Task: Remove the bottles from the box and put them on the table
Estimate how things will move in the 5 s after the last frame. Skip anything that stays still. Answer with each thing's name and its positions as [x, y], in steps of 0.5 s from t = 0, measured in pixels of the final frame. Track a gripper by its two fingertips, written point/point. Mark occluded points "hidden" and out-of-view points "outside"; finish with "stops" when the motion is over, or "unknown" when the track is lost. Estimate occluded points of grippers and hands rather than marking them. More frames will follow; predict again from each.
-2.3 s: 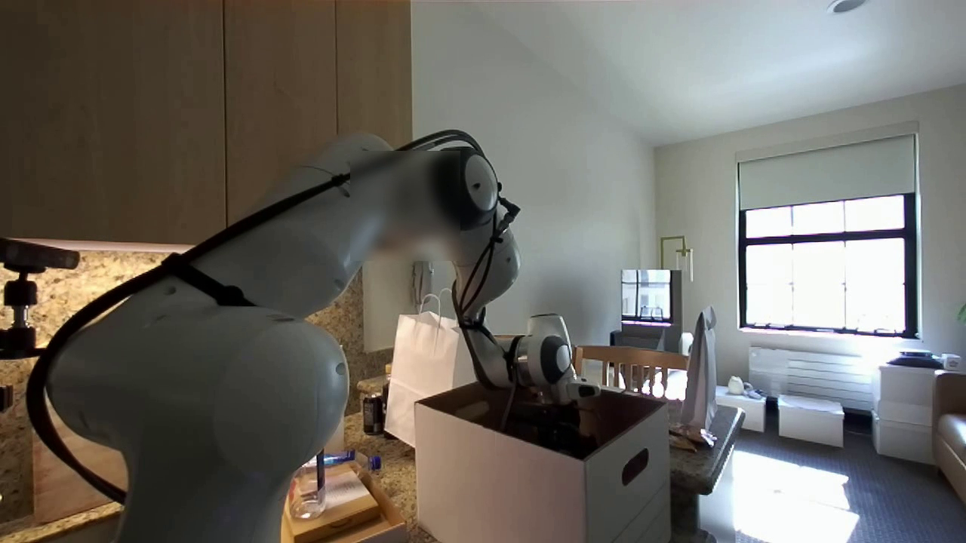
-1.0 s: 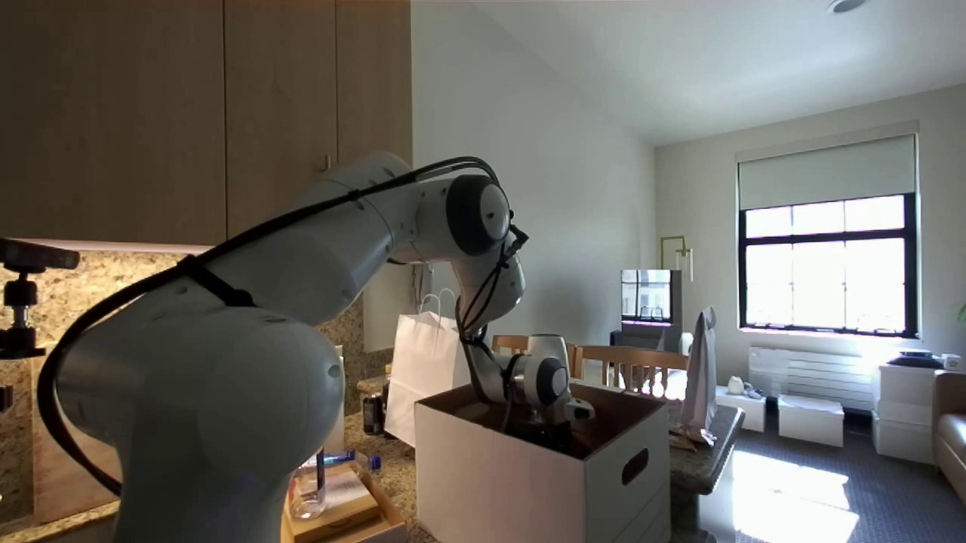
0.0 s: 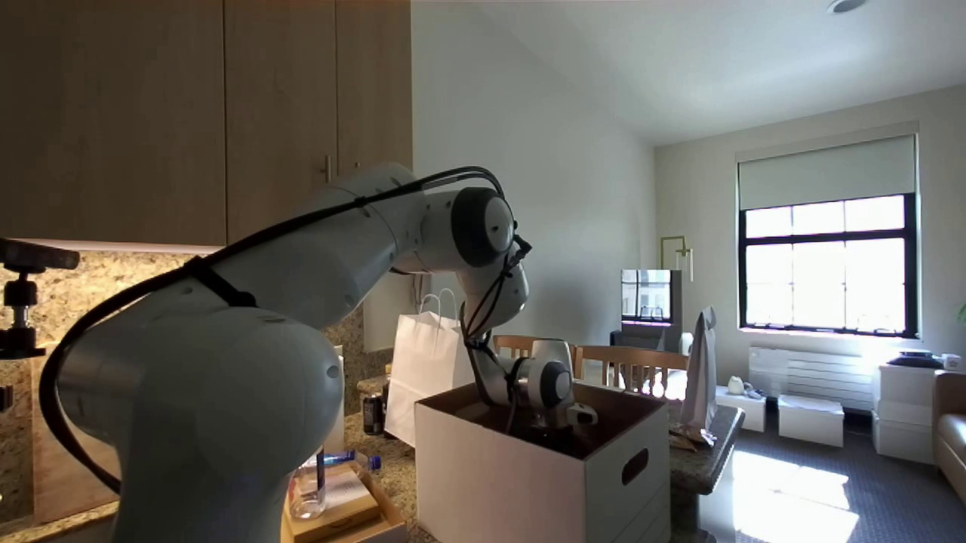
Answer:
clear water bottle with blue cap: hidden hidden hidden hidden [486, 389] [435, 373] [399, 405] [373, 436] [358, 461] [350, 478] [341, 505]
gripper: [571, 513]/[550, 504] [559, 505]/[539, 497] [548, 474]/[525, 466] [541, 448]/[520, 442] [509, 405]/[491, 401] [445, 369]/[432, 366] [405, 400]/[392, 399] [373, 460]/[358, 463] [356, 474]/[335, 479] [358, 466]/[325, 475] [362, 447]/[323, 458]

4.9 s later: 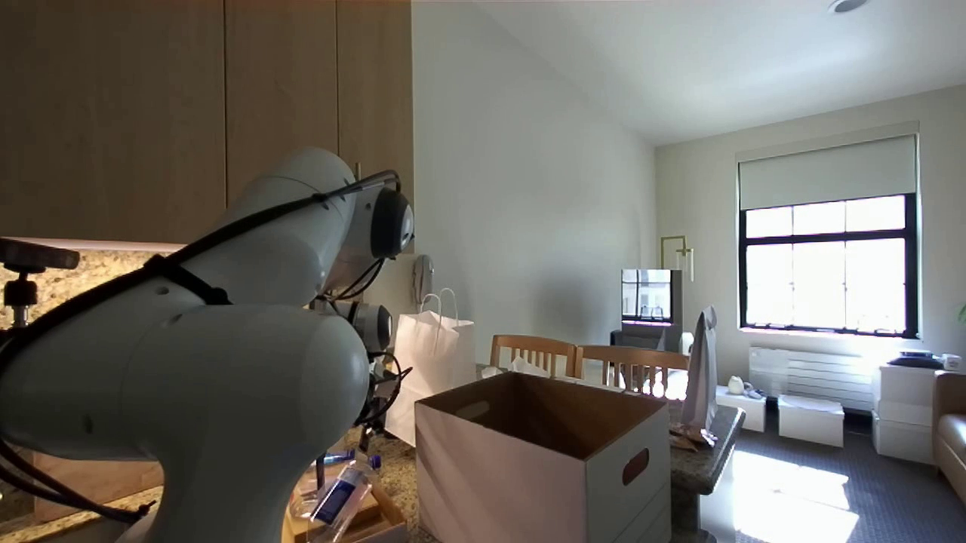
clear water bottle with blue cap: [340, 501] [343, 518] stops
gripper: [362, 450]/[321, 461] [370, 435]/[332, 445] [387, 398]/[355, 402] [434, 370]/[405, 368] [493, 366]/[460, 361] [542, 371]/[504, 365] [558, 380]/[518, 373] [550, 393]/[510, 386] [530, 414]/[491, 413] [518, 401]/[480, 404] [519, 395]/[482, 397]

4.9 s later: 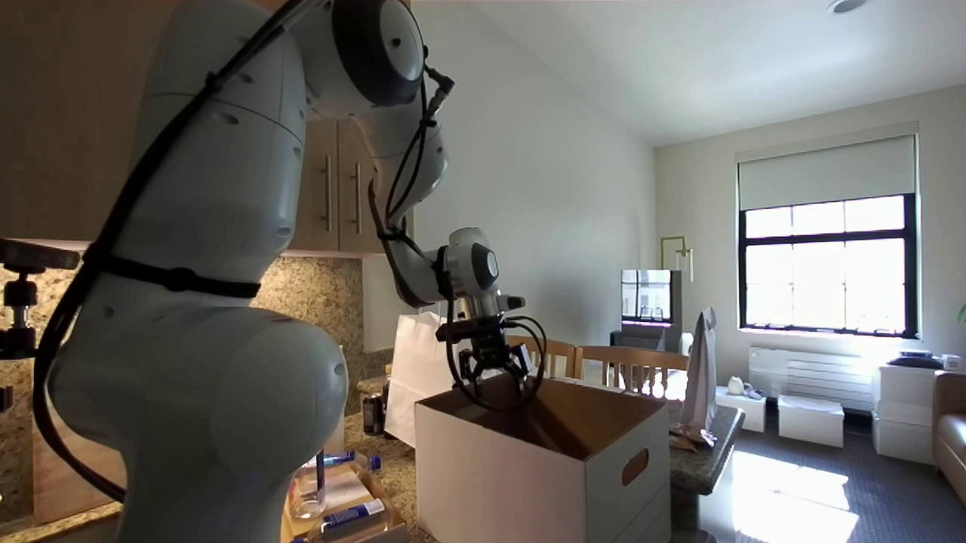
gripper: [519, 395]/[482, 398] [515, 404]/[479, 404] [498, 406]/[464, 408] [488, 396]/[456, 401] [474, 397]/[443, 402] [463, 402]/[428, 399] [467, 404]/[431, 400] [474, 406]/[438, 402] [474, 421]/[437, 417] [467, 431]/[441, 427] [457, 435]/[449, 435]

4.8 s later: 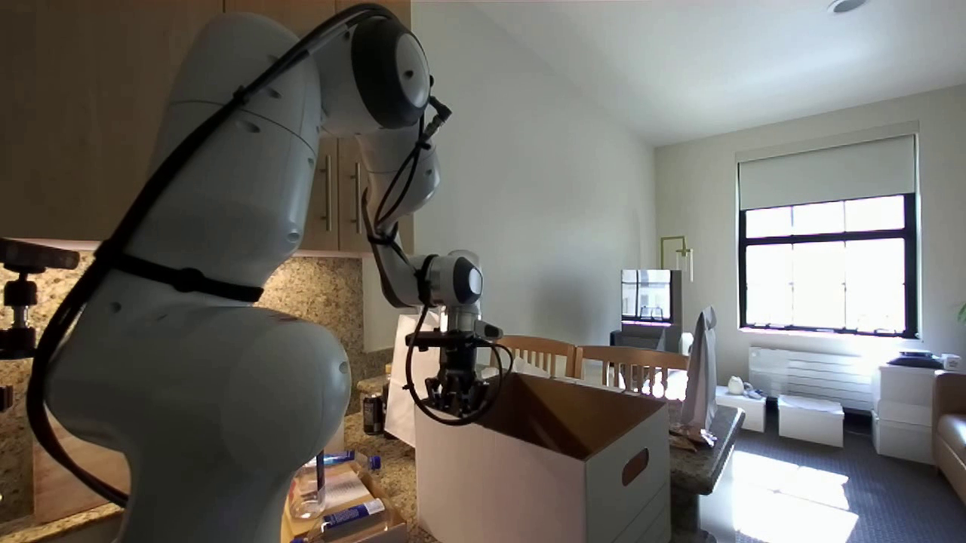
clear water bottle with blue cap: hidden hidden hidden hidden hidden hidden hidden hidden [463, 424] [448, 363] [432, 302]
gripper: [461, 434]/[445, 432] [456, 436]/[454, 436] [465, 434]/[446, 433] [475, 429]/[438, 428] [477, 432]/[439, 432] [469, 431]/[448, 430] [466, 430]/[453, 429] [469, 428]/[455, 428] [461, 393]/[447, 395] [465, 296]/[452, 299] [435, 251]/[422, 256]

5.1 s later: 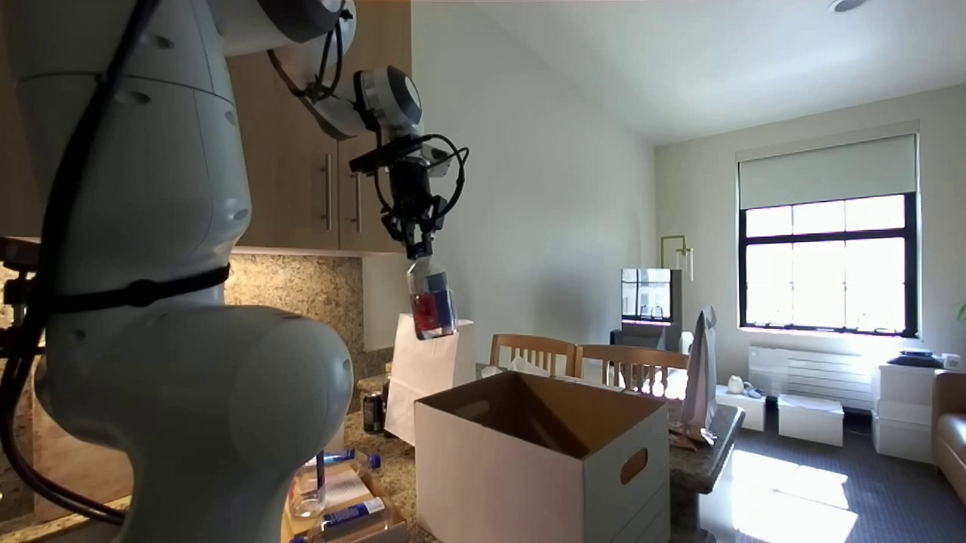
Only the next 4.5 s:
clear water bottle with blue cap: [430, 294] [358, 333] hidden hidden hidden hidden hidden hidden hidden hidden
gripper: [428, 255]/[414, 260] [338, 310]/[326, 312] [279, 378]/[269, 378] [246, 420]/[236, 419] [232, 451]/[223, 447] [238, 476]/[230, 469] [231, 468]/[220, 453] [228, 434]/[226, 412] [245, 432]/[244, 416] [267, 415]/[266, 403]

